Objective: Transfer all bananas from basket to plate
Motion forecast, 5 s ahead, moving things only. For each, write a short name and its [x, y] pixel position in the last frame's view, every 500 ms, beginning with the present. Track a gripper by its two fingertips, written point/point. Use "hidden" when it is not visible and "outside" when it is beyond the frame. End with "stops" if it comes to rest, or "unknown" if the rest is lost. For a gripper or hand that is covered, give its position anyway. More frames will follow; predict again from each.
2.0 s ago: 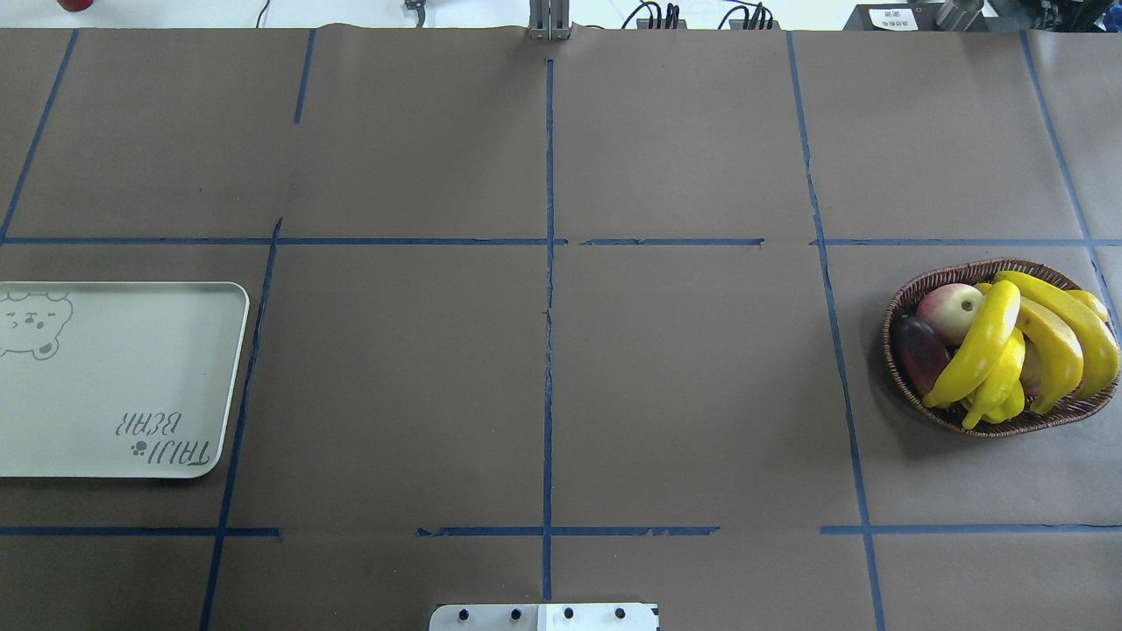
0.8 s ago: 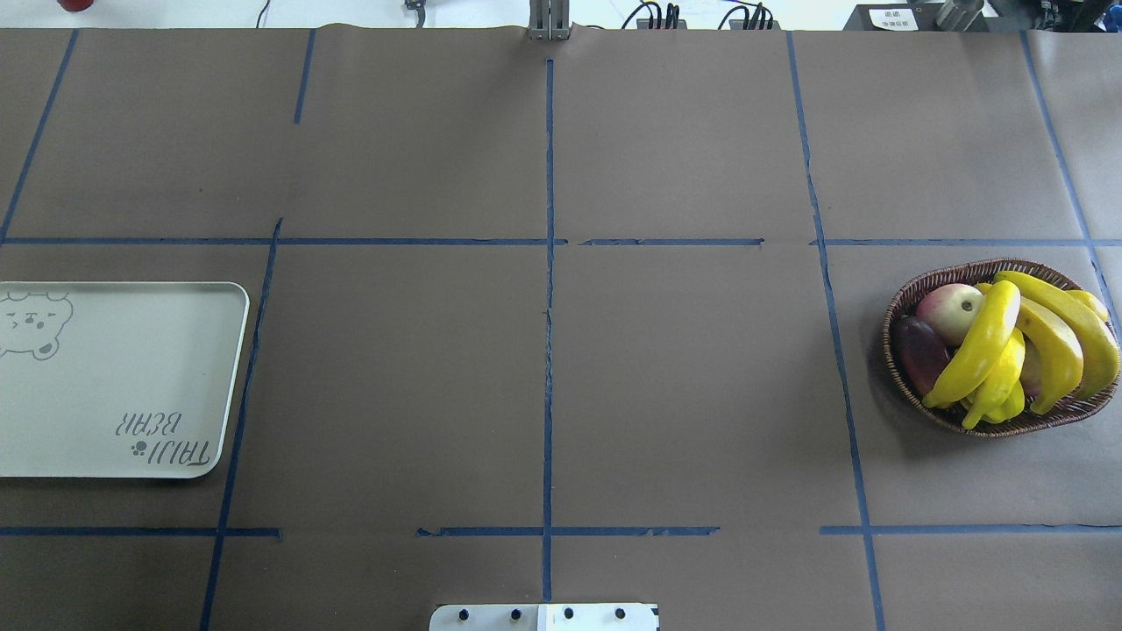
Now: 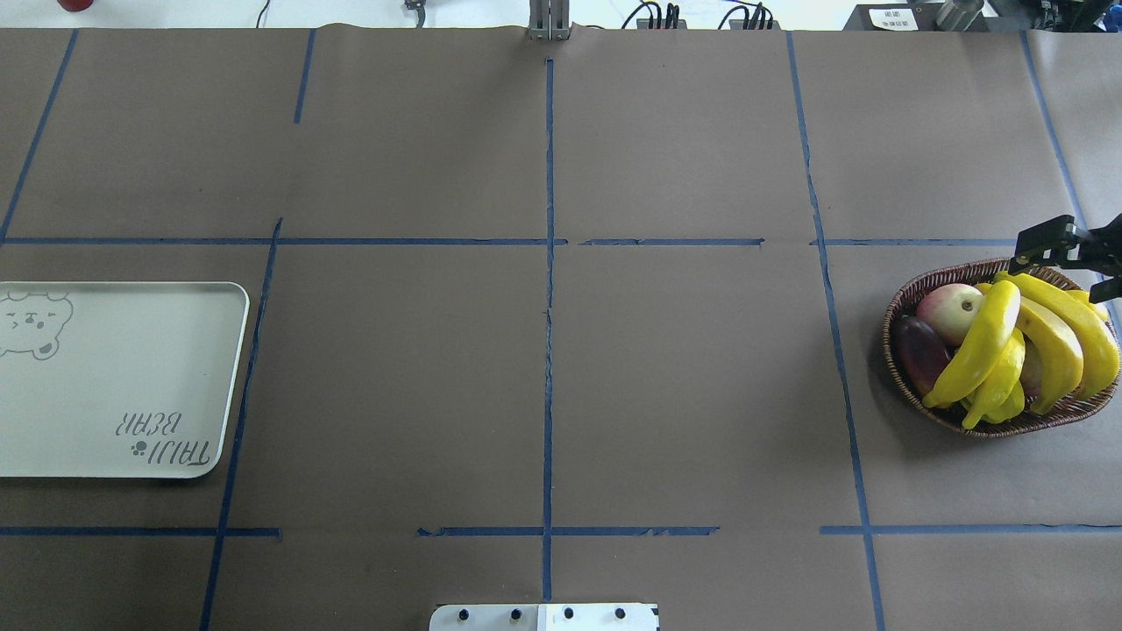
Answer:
yellow banana: [980, 345] [980, 345] [980, 345] [980, 348] [980, 352] [954, 341] [901, 313] [830, 287] [730, 285] [629, 281] [569, 284]
robot's left gripper: outside outside outside outside outside outside outside outside outside [105, 200]/[149, 214] [258, 239]/[297, 257]
robot's right gripper: [1012, 270]/[1087, 295] [973, 302]/[1044, 328] [967, 305]/[1035, 328] [968, 309]/[1032, 329] [971, 312]/[1018, 326] [969, 301]/[1004, 312] [920, 265]/[953, 277] [820, 230]/[852, 240] [715, 228]/[747, 236] [622, 221]/[651, 234] [559, 230]/[587, 244]

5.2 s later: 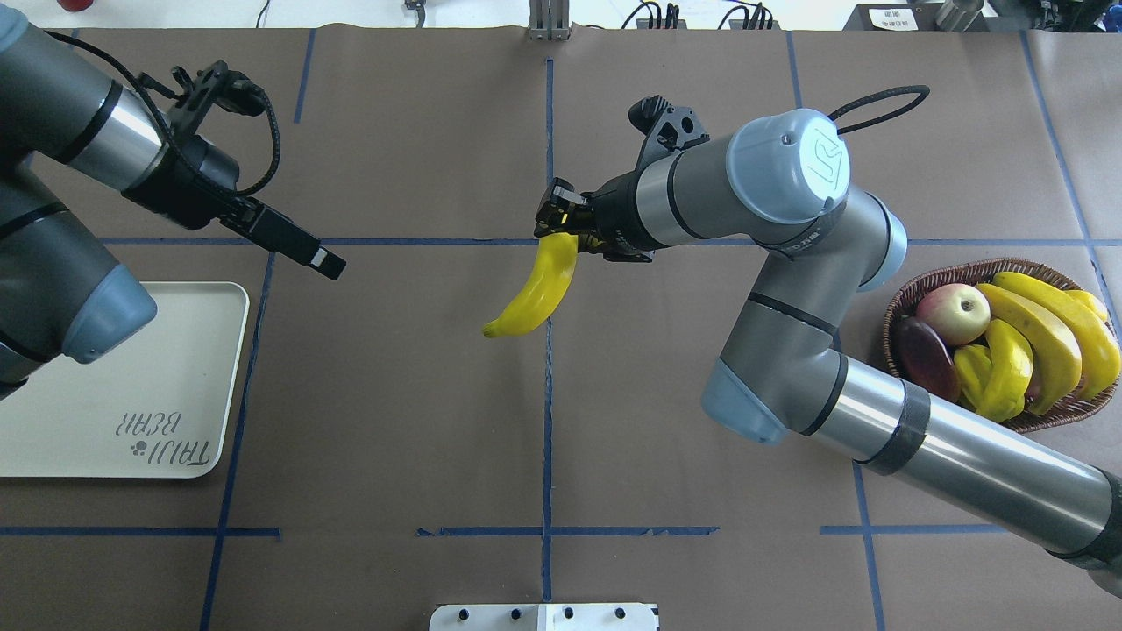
yellow banana: [542, 286] [515, 295] [489, 304] [480, 307] [477, 307] [472, 307] [446, 289] [319, 264] [177, 252] [76, 285] [23, 322]
robot's left gripper: [300, 250]/[338, 270] [393, 291]/[431, 312] [445, 308]/[486, 330] [450, 315]/[492, 337] [467, 324]/[491, 337] [467, 325]/[487, 336] [450, 318]/[470, 324] [317, 273]/[339, 272] [184, 271]/[207, 268] [64, 307]/[91, 313] outside/[26, 366]
robot's right gripper: [540, 230]/[568, 245] [518, 233]/[547, 250] [488, 246]/[517, 264] [477, 249]/[507, 268] [476, 249]/[505, 268] [472, 242]/[511, 267] [472, 219]/[533, 260] [509, 210]/[571, 249] [573, 234]/[644, 255] [620, 239]/[694, 253] [623, 238]/[697, 252]

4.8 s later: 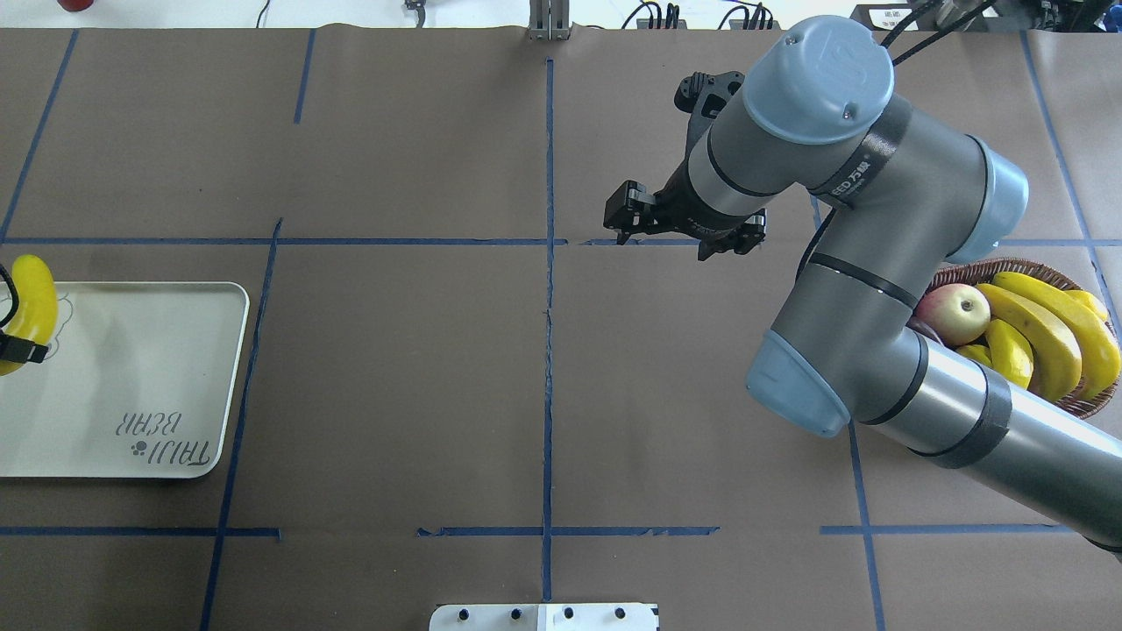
yellow banana: [26, 317] [17, 330] [9, 342] [13, 350] stops
robot's left gripper: [13, 344]/[41, 352] outside/[15, 377] outside/[11, 385] outside/[11, 393] outside/[13, 390] outside/[10, 347] outside/[55, 296] [2, 278]/[68, 286] stops
robot's right gripper: [623, 238]/[697, 253] [622, 237]/[696, 252] [622, 237]/[696, 251] [621, 238]/[695, 252] [629, 226]/[703, 241] [721, 202]/[794, 210] [874, 247]/[942, 236] [956, 296]/[1031, 288] [1009, 310]/[1087, 326] [1016, 321]/[1089, 321] [1007, 323]/[1081, 329]

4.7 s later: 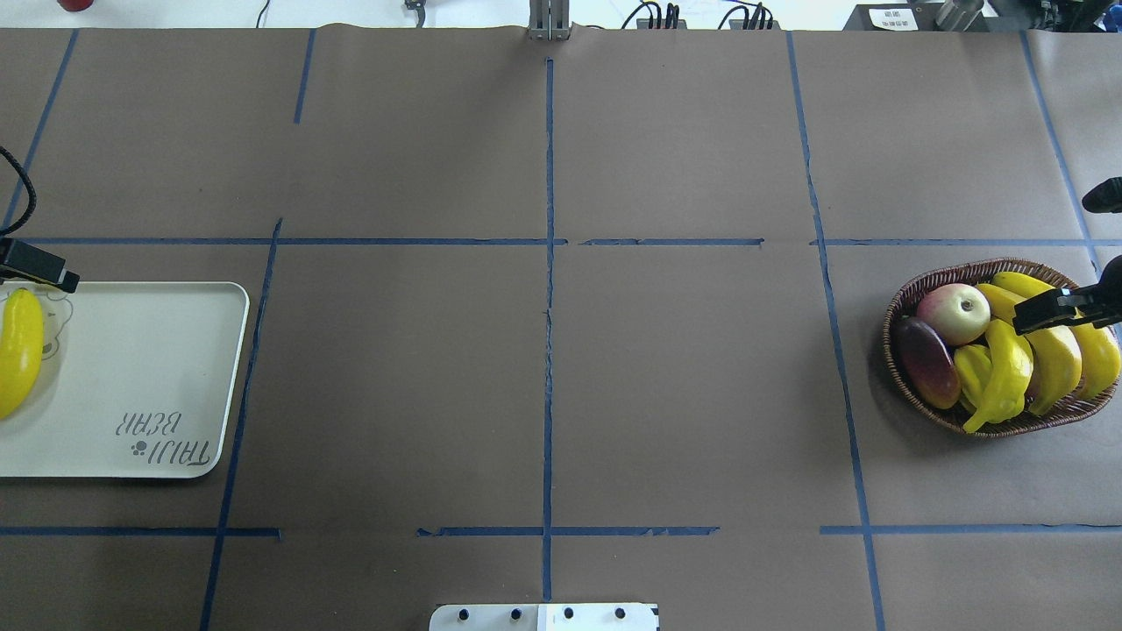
yellow banana: [1005, 373] [1005, 373] [1005, 373] [1005, 373] [1005, 373] [1006, 373] [1002, 360] [999, 341] [974, 295] [871, 241] [713, 231]
darker yellow banana: [1048, 344] [1048, 344] [1048, 344] [1048, 344] [1048, 344] [1048, 344] [1040, 330] [1033, 324] [1034, 338] stops
robot's left gripper: [6, 276]/[72, 284] [6, 277]/[72, 285] [7, 277]/[73, 285] [7, 277]/[73, 285] [6, 276]/[72, 284] [6, 276]/[72, 284] [7, 277]/[72, 285] [9, 276]/[75, 284] [12, 273]/[78, 281] [37, 260]/[102, 262] [114, 234]/[179, 218]
robot's right gripper: [1017, 326]/[1090, 321] [999, 322]/[1071, 338] [989, 357]/[1051, 385] [990, 378]/[1052, 405] [980, 379]/[1037, 404] [984, 386]/[1017, 399] [977, 379]/[1006, 390] [980, 360]/[1010, 372] [972, 320]/[1000, 332] [848, 252]/[875, 263] [691, 253]/[717, 261]

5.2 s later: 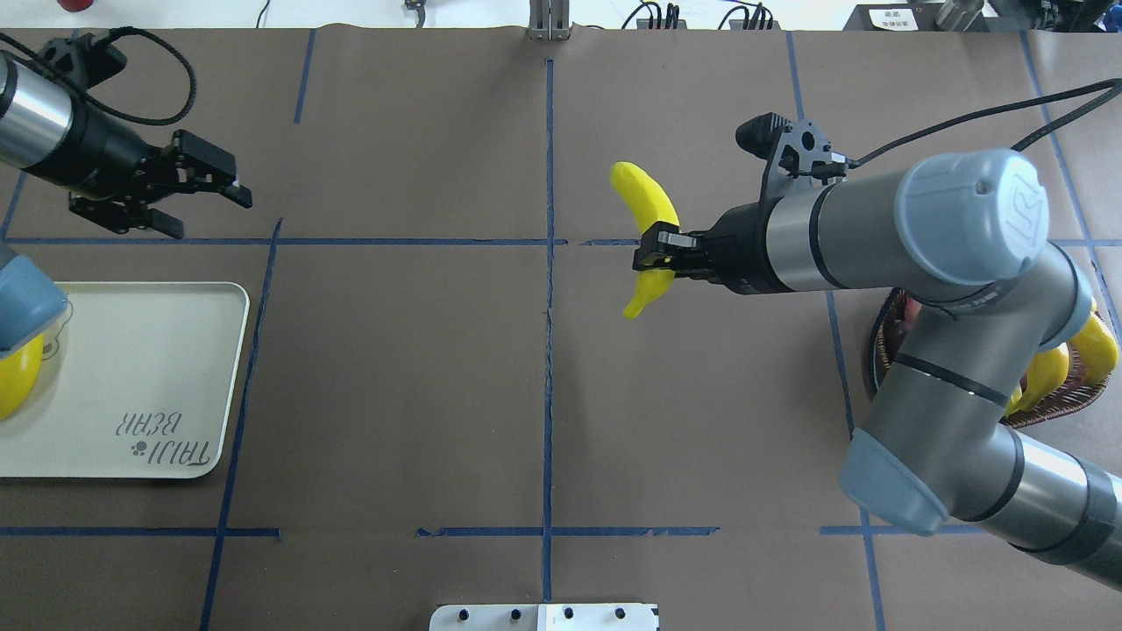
yellow banana: [650, 237] [567, 260] [518, 283] [497, 285] [484, 280] [481, 280] [479, 279] [479, 279] [478, 279] [468, 280] [394, 279]
robot's left gripper: [183, 231]/[246, 204] [281, 225]/[343, 184] [316, 213]/[376, 162] [350, 212]/[408, 158] [373, 215]/[430, 159] [405, 230]/[461, 174] [438, 245]/[493, 191] [458, 251]/[495, 215] [467, 246]/[491, 223] [461, 244]/[485, 222] [390, 243]/[414, 223]
robot's right gripper: [638, 261]/[664, 268] [552, 287]/[577, 293] [497, 323]/[523, 327] [475, 321]/[502, 325] [467, 316]/[494, 321] [464, 315]/[491, 320] [461, 315]/[488, 319] [461, 314]/[488, 319] [460, 314]/[488, 319] [449, 310]/[507, 321] [482, 284]/[553, 300]

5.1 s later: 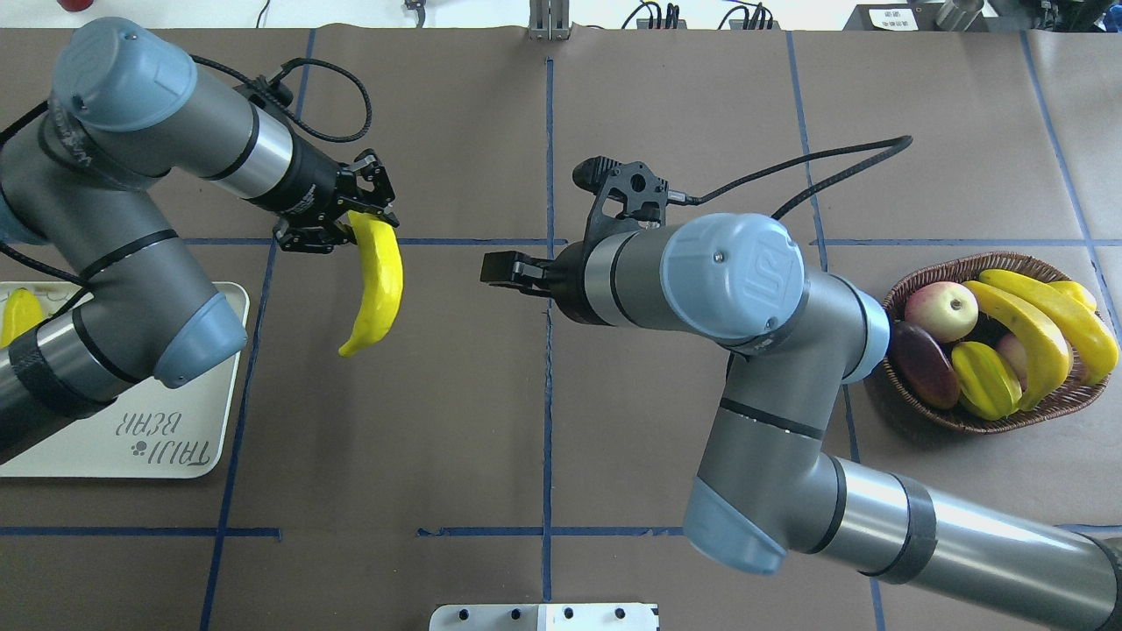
yellow banana: [375, 279] [238, 308] [122, 358] [72, 361] [61, 363] stops
robot's left gripper: [369, 243]/[393, 224] [237, 268]/[263, 255] [130, 311]/[159, 301] [68, 315]/[97, 303] [61, 321]/[90, 310] [44, 315]/[75, 306] outside/[50, 274] outside/[43, 248] [3, 249]/[71, 242] [16, 255]/[84, 248] [19, 254]/[87, 247]
robot's right gripper: [496, 277]/[567, 293] [594, 254]/[666, 262] [665, 243]/[737, 243] [671, 243]/[743, 241] [670, 242]/[743, 241] [670, 243]/[743, 241] [674, 237]/[747, 237] [746, 223]/[820, 216] [911, 258]/[983, 234] [999, 313]/[1073, 298] [1020, 334]/[1095, 326]

